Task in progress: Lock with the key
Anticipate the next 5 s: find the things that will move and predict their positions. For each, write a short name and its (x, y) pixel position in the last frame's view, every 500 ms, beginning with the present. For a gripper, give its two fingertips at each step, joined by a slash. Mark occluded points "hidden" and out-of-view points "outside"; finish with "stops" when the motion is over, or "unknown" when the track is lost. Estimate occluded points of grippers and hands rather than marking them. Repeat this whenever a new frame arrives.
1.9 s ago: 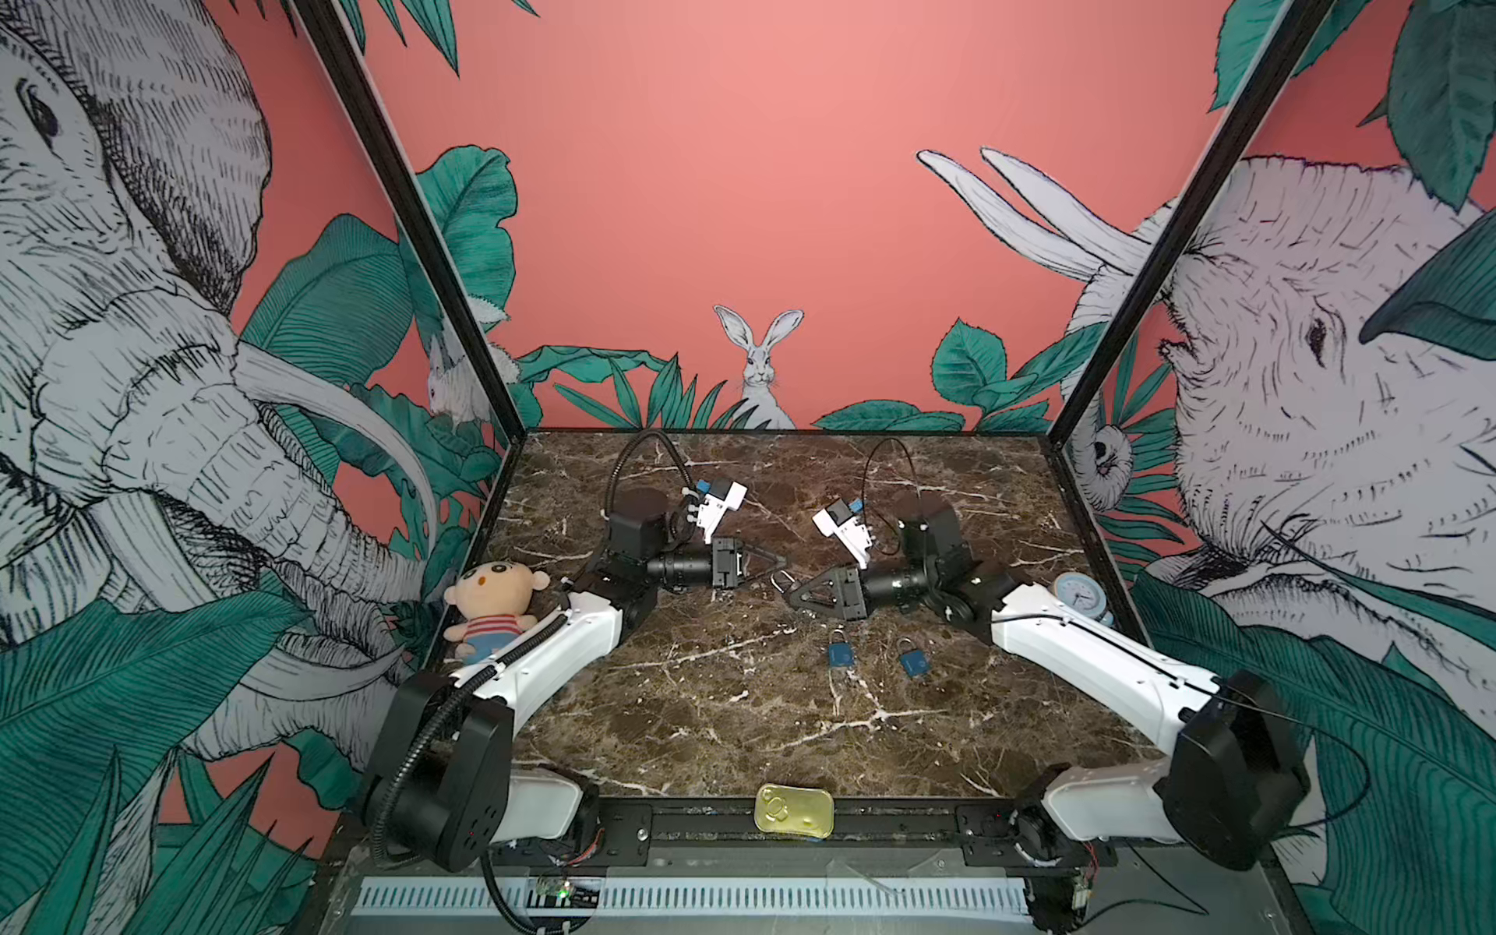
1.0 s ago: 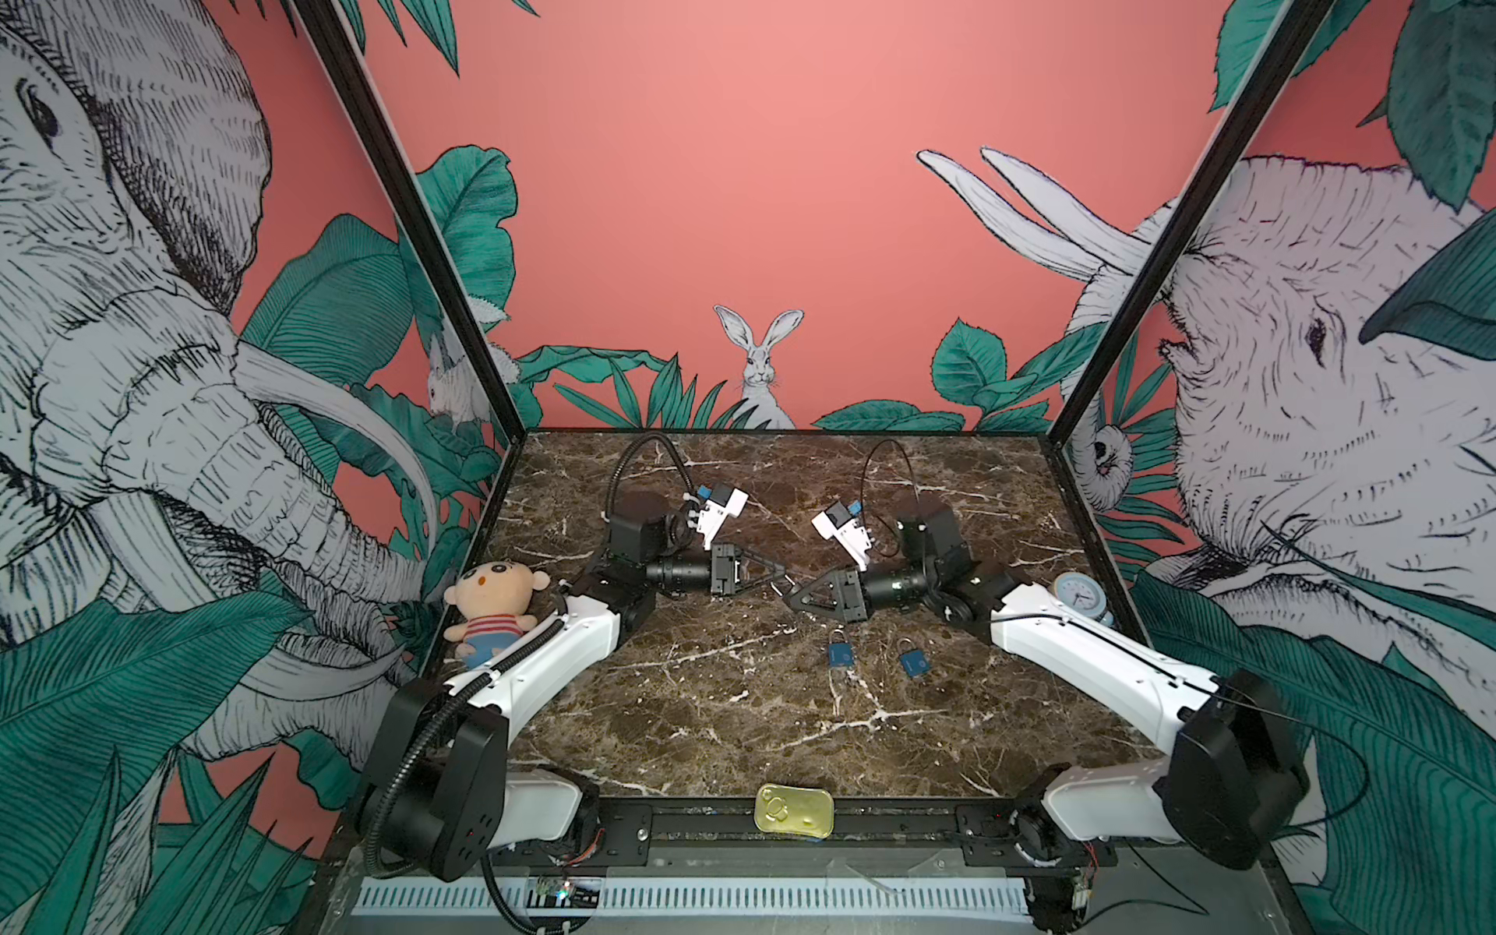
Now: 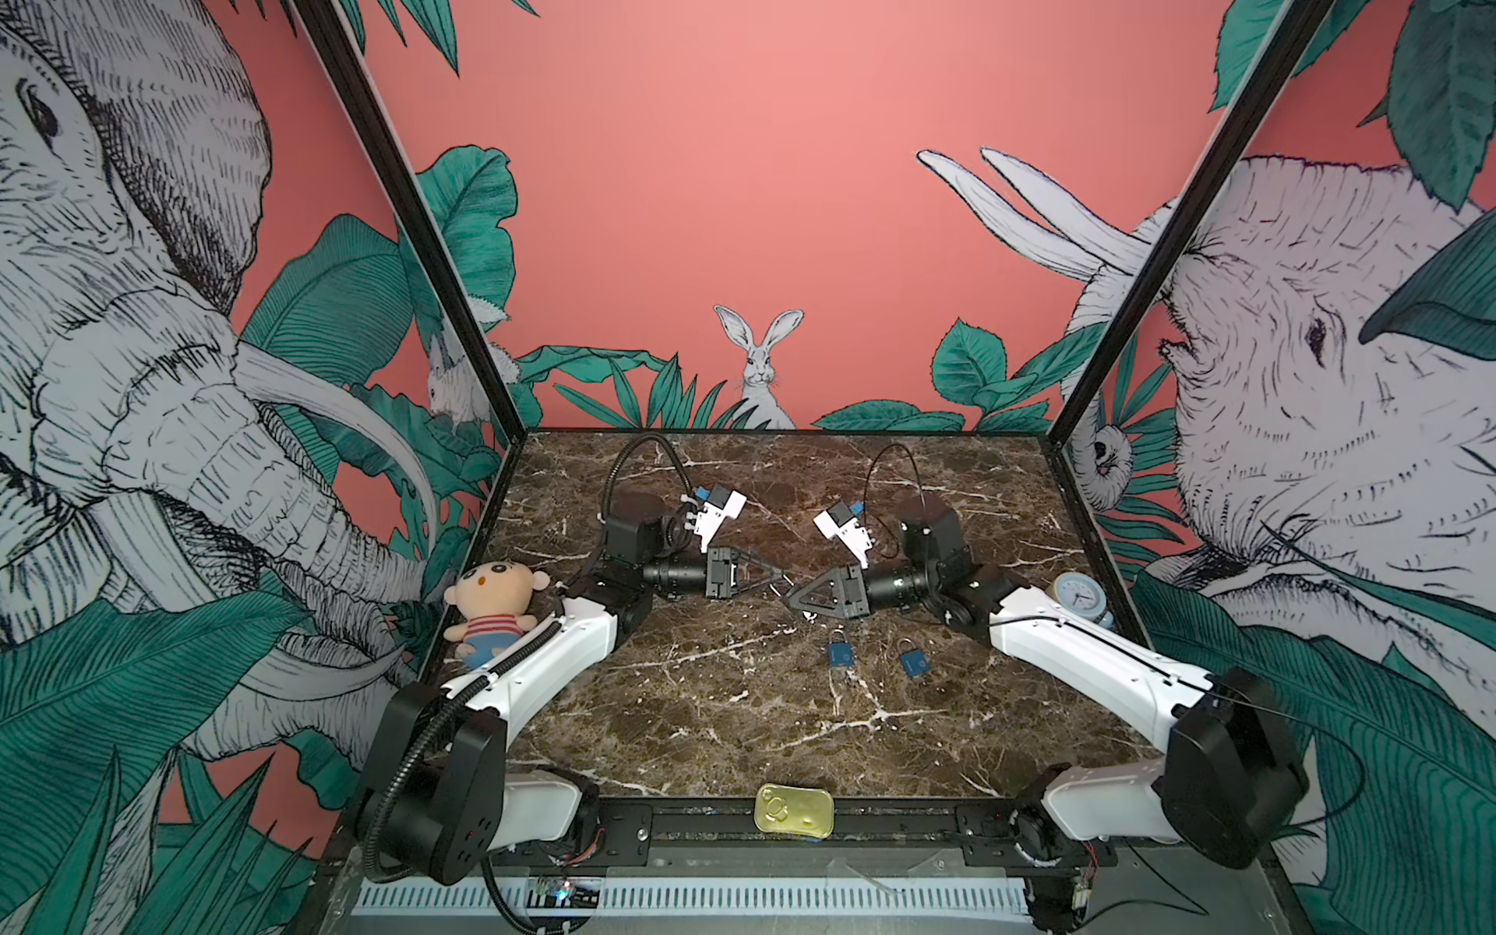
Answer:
small silver key: (809, 615) (809, 615) (809, 615) (811, 617) (813, 619) (816, 619) (814, 608) (812, 603) (800, 597) (792, 590) (790, 584)
robot's left gripper: (780, 576)/(781, 576) (782, 574)/(782, 574) (781, 578)/(781, 578) (786, 586)/(786, 586) (791, 591)/(792, 591) (794, 592)/(795, 592) (791, 577)/(792, 577) (793, 570)/(793, 570) (771, 561)/(772, 561) (768, 556)/(769, 555) (766, 548)/(767, 547)

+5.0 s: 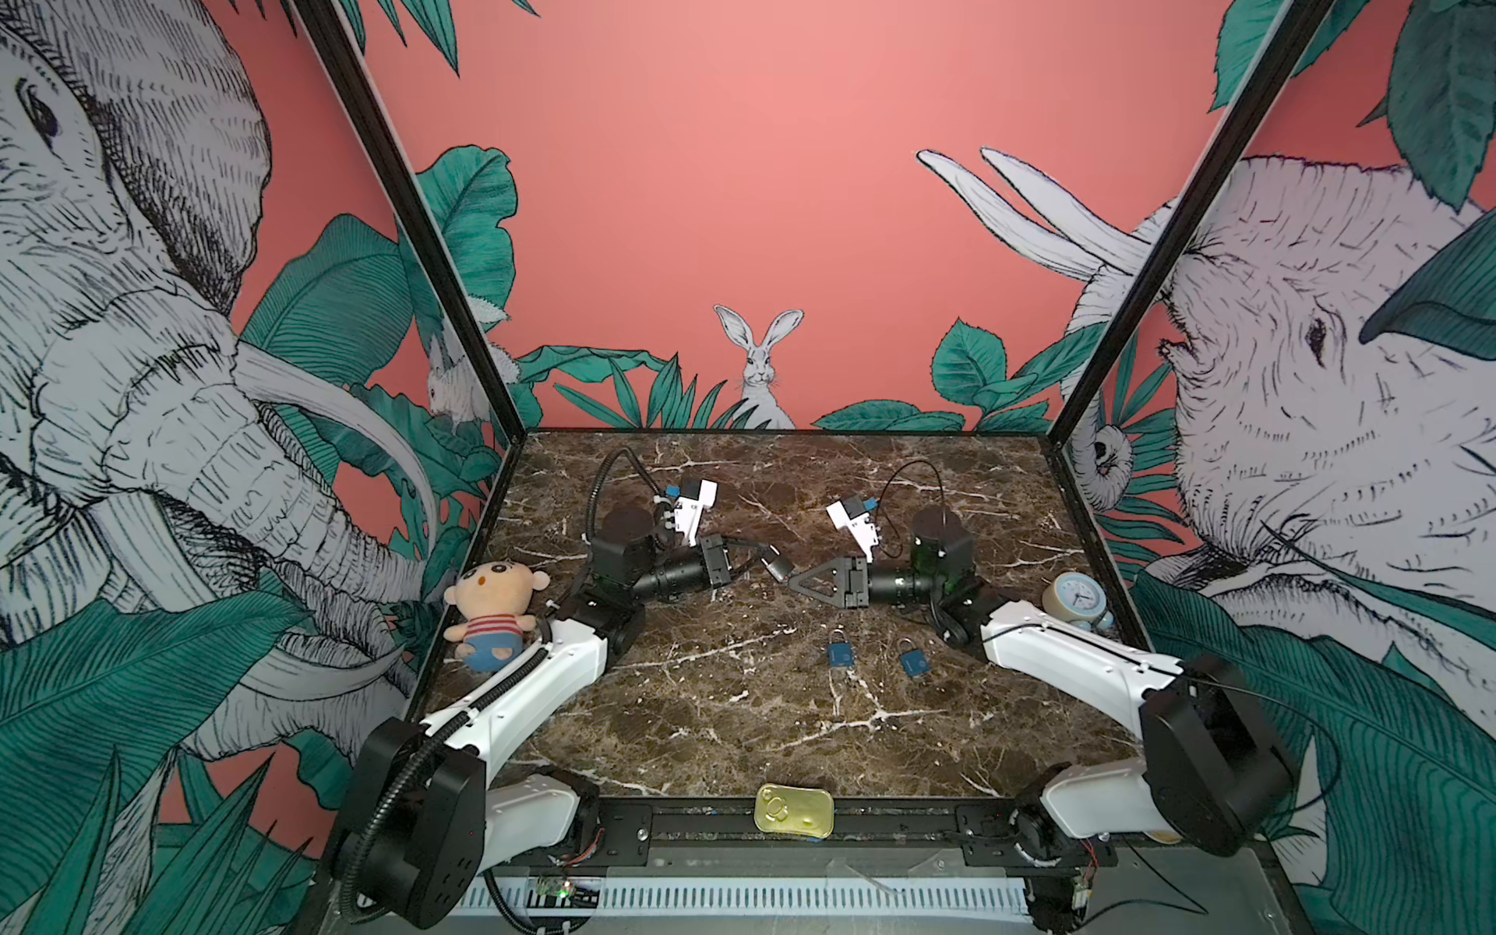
small black padlock: (771, 563) (771, 563) (756, 562) (762, 591) (777, 632) stops
small silver key: (790, 584) (788, 582) (791, 587) (806, 591) (826, 596) (826, 609) (816, 624) (804, 633) stops
robot's left gripper: (766, 548)/(767, 547) (762, 545)/(763, 545) (742, 529)/(743, 528) (757, 585)/(758, 585) (774, 619)/(776, 618) (770, 623)/(772, 622) (756, 620)/(765, 617) (738, 597)/(748, 594) (730, 597)/(740, 594) stops
robot's right gripper: (790, 589)/(791, 590) (790, 592)/(790, 592) (793, 606)/(793, 606) (816, 596)/(817, 596) (829, 606)/(829, 606) (826, 616)/(826, 616) (815, 632)/(815, 632) (799, 639)/(799, 639) (788, 634)/(788, 634) (785, 636)/(790, 637) (794, 613)/(802, 614)

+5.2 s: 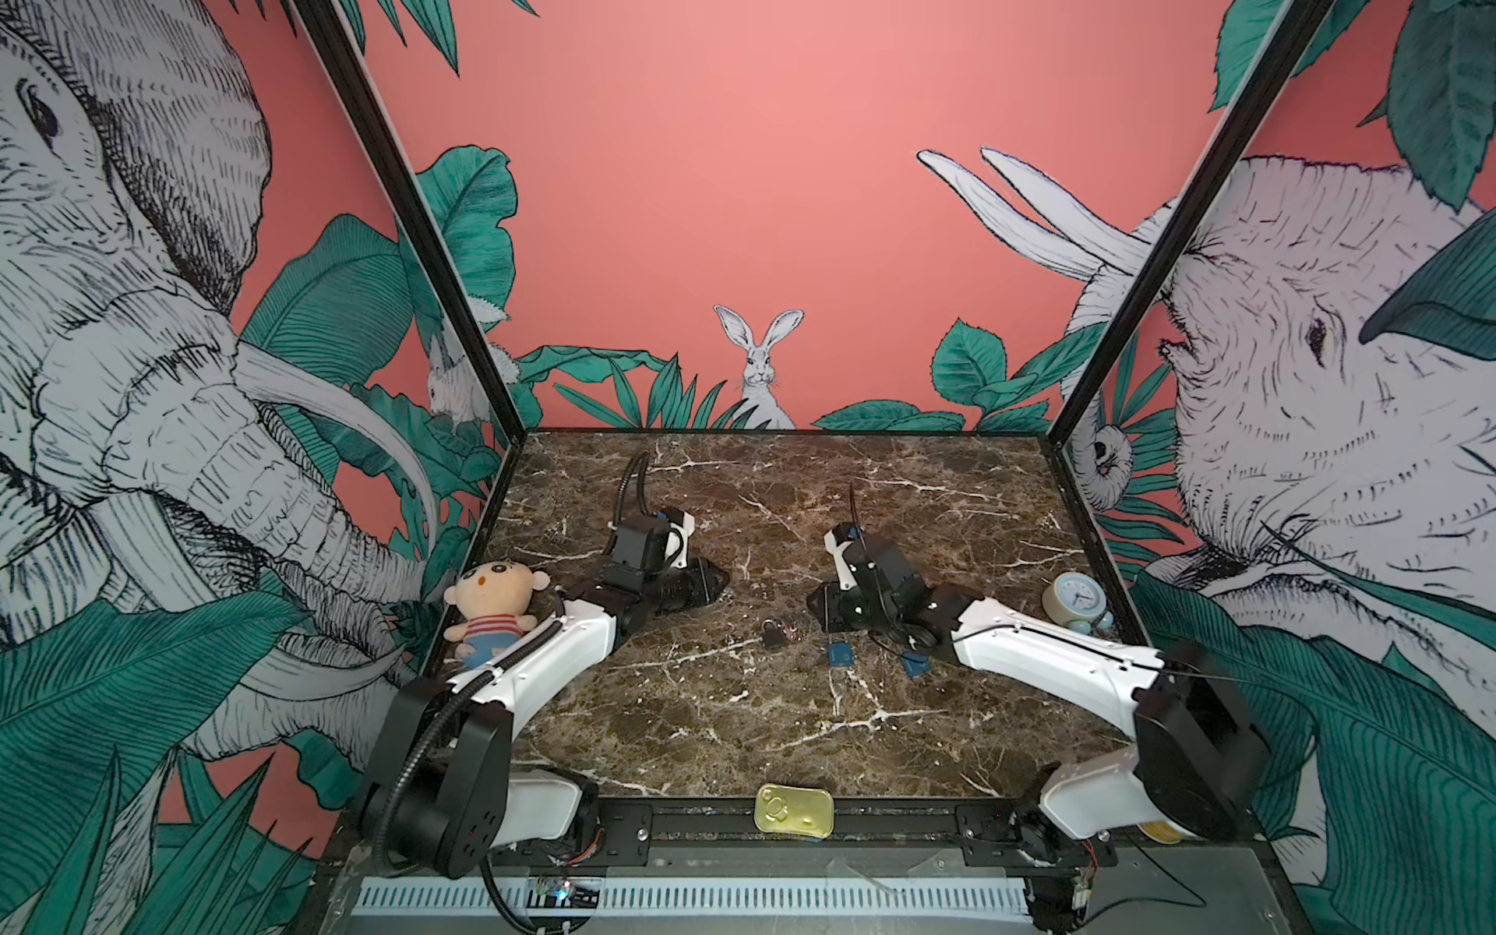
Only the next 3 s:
robot's left gripper: (716, 581)/(727, 577) (649, 544)/(680, 537) (584, 538)/(622, 533) (568, 553)/(603, 553) (586, 559)/(620, 561) (579, 552)/(634, 556) (580, 552)/(634, 556)
robot's right gripper: (807, 602)/(817, 602) (907, 556)/(961, 554) (996, 559)/(1060, 573) (993, 570)/(1052, 584) (967, 561)/(1023, 567) (959, 551)/(1014, 554) (959, 552)/(1014, 555)

